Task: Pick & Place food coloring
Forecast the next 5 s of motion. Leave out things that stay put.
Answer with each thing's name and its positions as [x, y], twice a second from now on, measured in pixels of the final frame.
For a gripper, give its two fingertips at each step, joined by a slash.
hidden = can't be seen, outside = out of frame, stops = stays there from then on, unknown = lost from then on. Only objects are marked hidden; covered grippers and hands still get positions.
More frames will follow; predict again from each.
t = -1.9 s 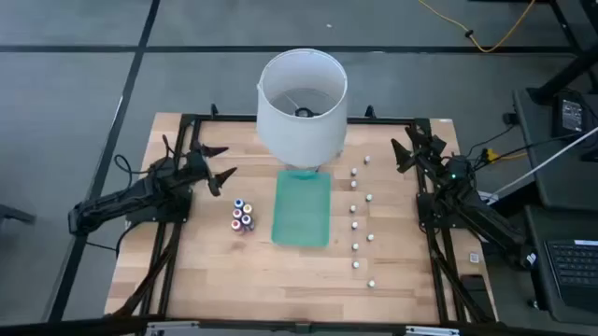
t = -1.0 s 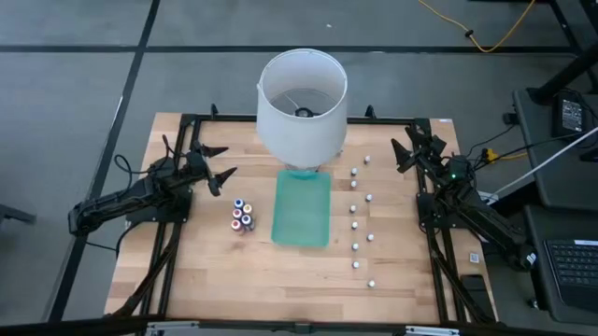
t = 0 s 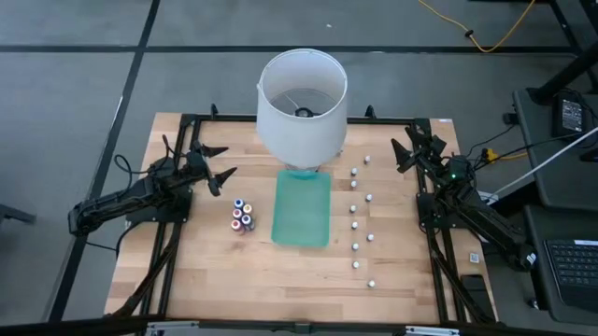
robot's left gripper: [229, 148]/[237, 167] [229, 148]/[237, 167] [229, 148]/[237, 167] [229, 148]/[237, 167] [229, 148]/[237, 167] [215, 133]/[226, 151] [193, 105]/[210, 121] [186, 83]/[208, 96] [200, 91]/[223, 102] [216, 110]/[237, 123] [233, 136]/[248, 154]

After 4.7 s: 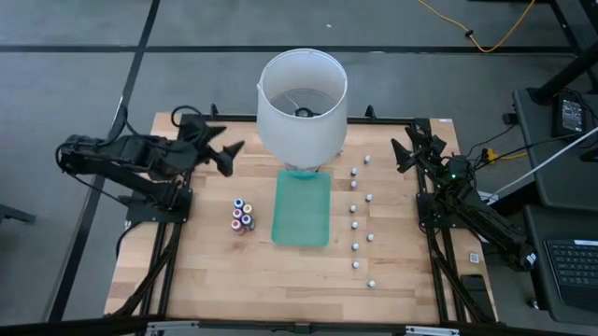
robot's left gripper: [227, 126]/[244, 140] [240, 143]/[253, 164] [238, 167]/[247, 189] [234, 173]/[242, 194] [229, 172]/[240, 192] [231, 177]/[246, 194] [222, 182]/[240, 196] [223, 185]/[239, 199] [228, 191]/[245, 202] stops

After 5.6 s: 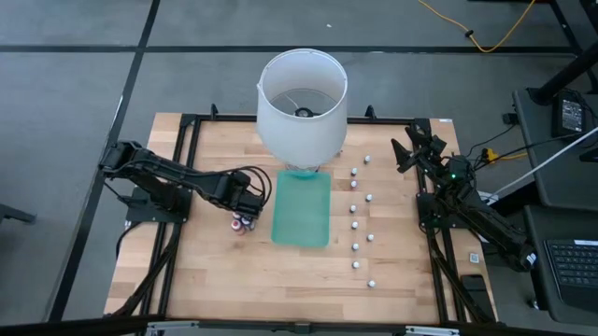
blue food coloring bottle: hidden hidden hidden hidden hidden hidden [241, 187] [258, 192] hidden hidden hidden
robot's left gripper: [232, 196]/[243, 203] [233, 198]/[241, 203] [234, 198]/[241, 203] [235, 196]/[240, 201] [234, 187]/[239, 191] [222, 180]/[226, 185] [234, 176]/[236, 183] [268, 188]/[270, 195] [293, 202]/[296, 209] [288, 210]/[291, 216] [284, 219]/[287, 225]

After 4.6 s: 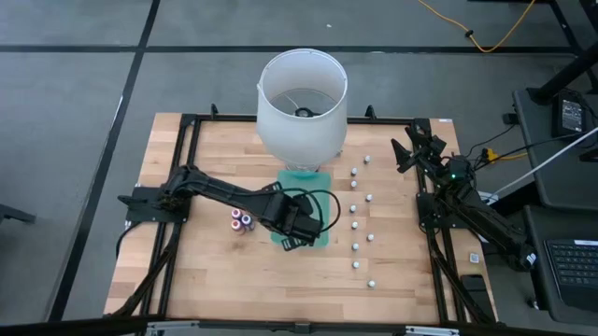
robot's left gripper: [286, 210]/[289, 217] [283, 221]/[285, 227] [281, 225]/[285, 234] [280, 220]/[286, 235] [269, 205]/[280, 222] [239, 188]/[254, 201] [242, 195]/[255, 207] [244, 198]/[257, 210] [245, 201]/[258, 212] stops

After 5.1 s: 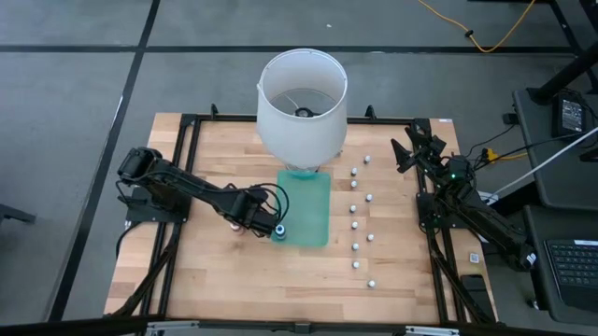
robot's left gripper: [248, 205]/[254, 211] [253, 206]/[258, 211] [261, 204]/[265, 211] [275, 194]/[277, 201] [283, 204]/[284, 212] [284, 213]/[285, 220] [283, 214]/[285, 223] [285, 207]/[288, 222] [266, 194]/[270, 211] [235, 181]/[246, 195] [229, 191]/[241, 202]

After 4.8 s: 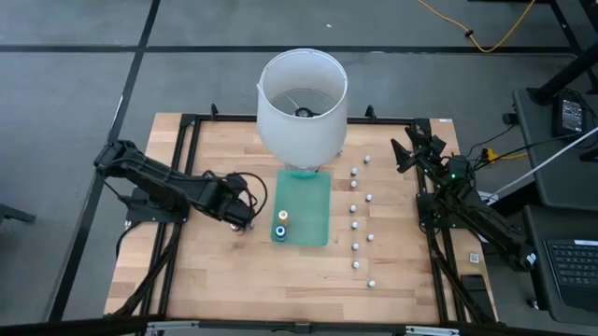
robot's left gripper: [228, 189]/[240, 200] [231, 194]/[243, 204] [232, 202]/[245, 212] [229, 207]/[242, 216] [232, 209]/[238, 214] [233, 210]/[238, 214] [232, 209]/[239, 215] [232, 211]/[242, 220] [231, 208]/[240, 217] stops

